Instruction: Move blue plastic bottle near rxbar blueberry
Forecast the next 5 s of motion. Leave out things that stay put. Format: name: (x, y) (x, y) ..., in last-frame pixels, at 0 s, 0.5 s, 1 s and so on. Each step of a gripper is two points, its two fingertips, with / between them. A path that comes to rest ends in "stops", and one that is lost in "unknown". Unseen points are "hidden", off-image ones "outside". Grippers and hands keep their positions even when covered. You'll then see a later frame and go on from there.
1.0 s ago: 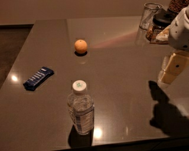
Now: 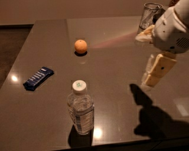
clear plastic water bottle: (81, 109) (81, 109) (81, 109) (80, 107) (79, 106) (79, 102) (76, 83) (70, 61) (56, 48) (45, 52) (41, 57)
robot gripper: (136, 38)/(144, 89) (114, 45)/(127, 101) (93, 59)/(110, 116) (87, 70)/(101, 115) (81, 80)/(91, 114) (77, 85)/(84, 111) (74, 68)/(80, 90) (67, 49)/(72, 67) (54, 36)/(57, 52) (43, 41)/(44, 56) (38, 47)/(40, 61)

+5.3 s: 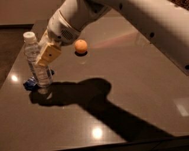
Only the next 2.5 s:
clear plastic water bottle: (38, 60) (40, 63) (42, 66) stops
robot gripper: (35, 50)/(36, 64) (37, 53)/(38, 67) (38, 55)/(39, 69) (38, 56)/(39, 70) (38, 56)/(39, 70) (35, 52)/(41, 77)

